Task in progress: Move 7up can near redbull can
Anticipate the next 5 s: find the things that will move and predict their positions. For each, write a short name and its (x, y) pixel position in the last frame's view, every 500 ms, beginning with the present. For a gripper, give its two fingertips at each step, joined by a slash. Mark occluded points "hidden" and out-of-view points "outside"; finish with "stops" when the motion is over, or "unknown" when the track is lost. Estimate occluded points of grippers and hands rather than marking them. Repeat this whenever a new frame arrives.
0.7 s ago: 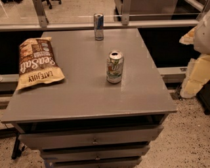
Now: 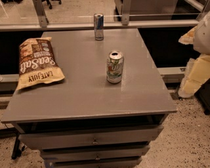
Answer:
7up can: (115, 67) (115, 67) (115, 67) (115, 67) (115, 66) (116, 65) (117, 64) (122, 56) (123, 52) (122, 48) (115, 42)
robot gripper: (181, 95)/(179, 41) (161, 94)/(163, 47) (142, 92)/(148, 52) (124, 90)/(133, 57) (116, 85)/(125, 58) (111, 78)/(119, 58) (107, 72)/(113, 57) (112, 64)/(118, 50) (113, 60)/(119, 46) (112, 55)/(118, 42) (106, 49)/(112, 36)

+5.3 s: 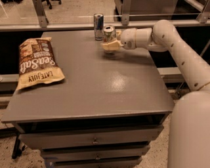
7up can: (109, 39) (112, 31) (115, 24) (116, 20) (113, 25) (110, 28) (110, 30) (110, 31) (112, 32) stops
robot gripper: (102, 45)/(106, 33) (104, 38)/(109, 26) (107, 30)/(111, 18) (108, 26)/(113, 15) (105, 30)/(109, 20) (102, 33)/(107, 24) (102, 34)/(106, 25) (101, 35)/(107, 26) (100, 39)/(108, 24) (105, 41)/(117, 24) (115, 42)/(130, 23)

